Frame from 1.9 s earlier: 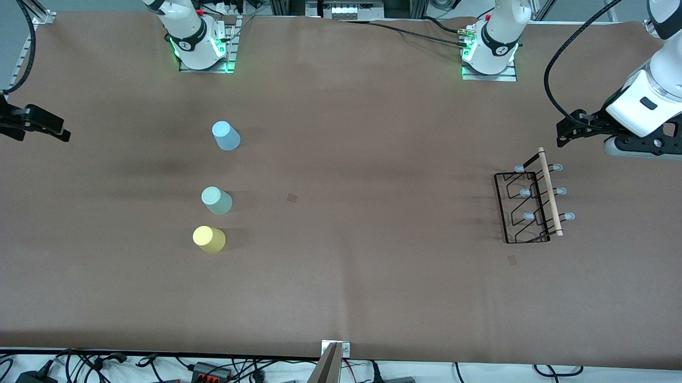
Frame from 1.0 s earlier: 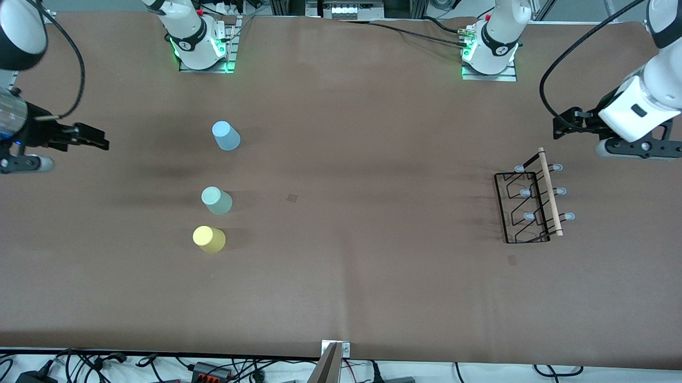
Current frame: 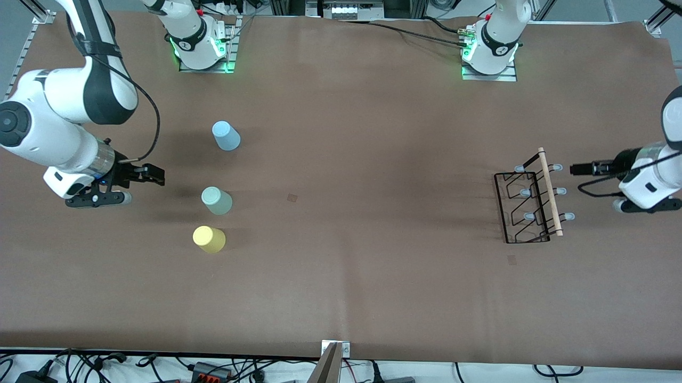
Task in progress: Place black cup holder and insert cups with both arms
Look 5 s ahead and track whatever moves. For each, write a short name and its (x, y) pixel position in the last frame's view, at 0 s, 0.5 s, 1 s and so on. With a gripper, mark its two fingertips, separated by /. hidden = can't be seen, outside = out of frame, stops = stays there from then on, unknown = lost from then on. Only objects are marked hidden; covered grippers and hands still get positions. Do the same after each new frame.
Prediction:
black wire cup holder with wooden handle: (531, 200) (531, 200) (531, 200) (530, 200) (531, 202) (448, 188) (400, 180) (371, 179) (366, 177) stops
robot's left gripper: (572, 170)/(606, 168) (550, 203)/(584, 205) (536, 197)/(562, 199) (543, 195)/(550, 196) (547, 199)/(553, 199) (460, 183)/(466, 183) (391, 165)/(397, 166) (370, 168)/(376, 169) (363, 169)/(368, 169) (359, 169)/(364, 169) (361, 181)/(384, 183)
robot's right gripper: (129, 185)/(161, 183) (159, 189)/(190, 189) (160, 190)/(191, 190) (162, 190)/(192, 190) (162, 190)/(193, 191) (167, 190)/(198, 191) (188, 200)/(217, 201) (194, 202)/(222, 203) (195, 199)/(223, 200) stops

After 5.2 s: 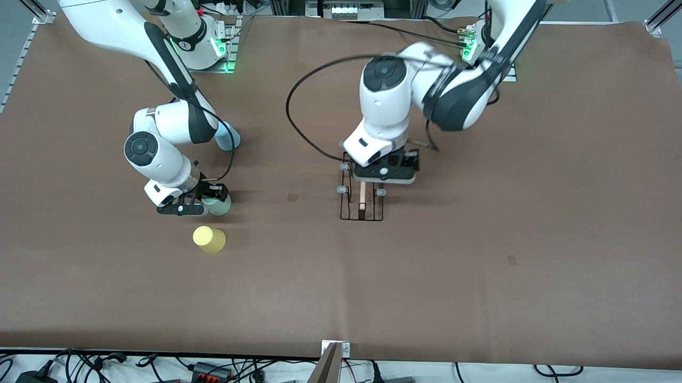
pale green cup: (216, 200) (216, 194) (248, 170) (305, 143) (338, 143) (342, 146) (346, 149) stops
robot's left gripper: (371, 174)/(403, 176) (419, 159)/(458, 160) (506, 181)/(547, 186) (539, 177)/(580, 184) (550, 168)/(593, 173) (571, 159)/(613, 158) (563, 147)/(606, 150) (562, 146)/(605, 149) stops
robot's right gripper: (201, 199)/(222, 199) (200, 200)/(219, 200) (222, 162)/(245, 164) (306, 125)/(327, 131) (327, 133)/(347, 140) (334, 129)/(354, 135) (334, 135)/(357, 142) (322, 139)/(353, 145) (211, 191)/(246, 188) (177, 225)/(209, 219) (185, 234)/(216, 229)

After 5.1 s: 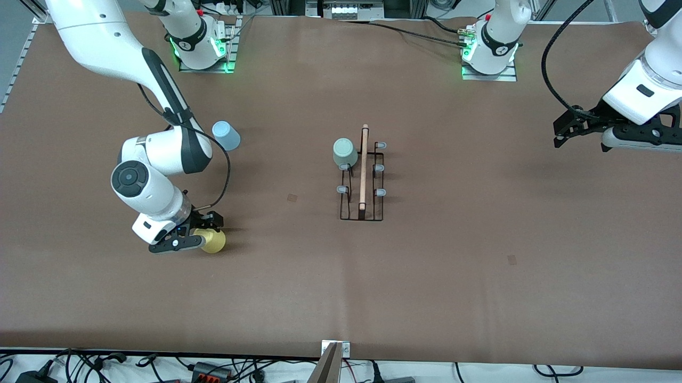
yellow cup: (209, 238) (209, 238) (224, 228) (244, 216) (313, 190) (338, 187) (343, 187) (342, 194) stops
robot's right gripper: (186, 235)/(216, 230) (192, 237)/(220, 232) (194, 241)/(215, 237) (225, 209)/(248, 208) (300, 180)/(323, 182) (324, 180)/(346, 182) (330, 180)/(352, 182) (326, 183)/(354, 185) (321, 186)/(352, 190) (226, 190)/(262, 198) (98, 170)/(139, 176)

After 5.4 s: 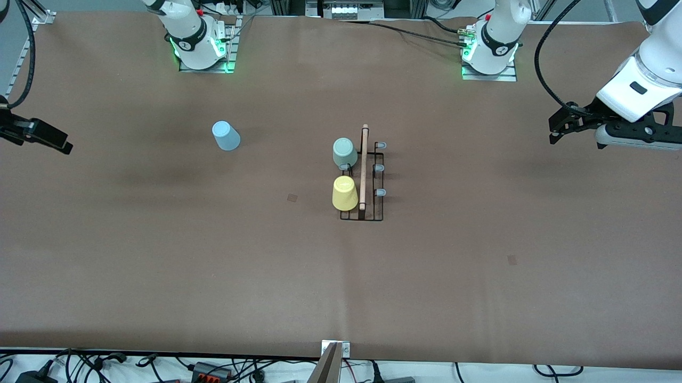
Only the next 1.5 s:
robot's right gripper: (27, 142)/(70, 150) (43, 142)/(85, 146) (32, 141)/(75, 143) (40, 141)/(81, 144)

